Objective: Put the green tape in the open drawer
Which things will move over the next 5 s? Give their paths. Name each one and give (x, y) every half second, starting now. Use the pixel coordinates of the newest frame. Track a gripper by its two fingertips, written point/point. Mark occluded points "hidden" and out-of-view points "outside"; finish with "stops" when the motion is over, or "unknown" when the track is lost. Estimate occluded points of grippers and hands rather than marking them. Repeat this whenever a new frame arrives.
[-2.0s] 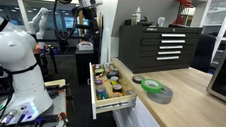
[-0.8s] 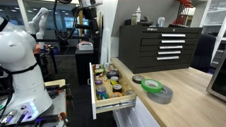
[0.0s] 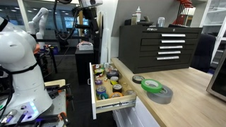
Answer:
gripper: (98, 37)/(96, 36) (98, 37)/(96, 36) (99, 39)/(96, 38) (107, 46)/(104, 43) (119, 49)/(112, 46) (128, 52)/(119, 50) (129, 52)/(119, 50) (131, 57)/(121, 55) (137, 61)/(126, 59) (145, 66)/(134, 64) (151, 74)/(139, 70)

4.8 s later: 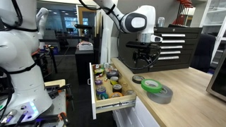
green tape roll: (151, 86) (151, 86) (151, 86) (151, 86) (151, 86) (152, 86) (152, 85) (153, 74) (140, 66) (128, 61) (119, 65)
gripper: (149, 71)/(138, 67) (152, 77)/(140, 73) (152, 82)/(140, 77) (150, 84)/(139, 78) (149, 88)/(139, 82) (148, 87)/(144, 84) (147, 83)/(144, 82) (148, 73)/(145, 71) (137, 64)/(134, 63) (123, 60)/(120, 60) (114, 65)/(112, 64)

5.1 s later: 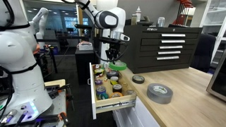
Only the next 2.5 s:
green tape roll: (118, 66) (115, 73) (116, 81) (117, 89) (119, 92) (120, 92)
gripper: (114, 65)/(111, 65) (112, 72)/(110, 71) (112, 81)/(110, 80) (113, 87)/(111, 86) (117, 91)/(114, 89) (123, 85)/(116, 81)

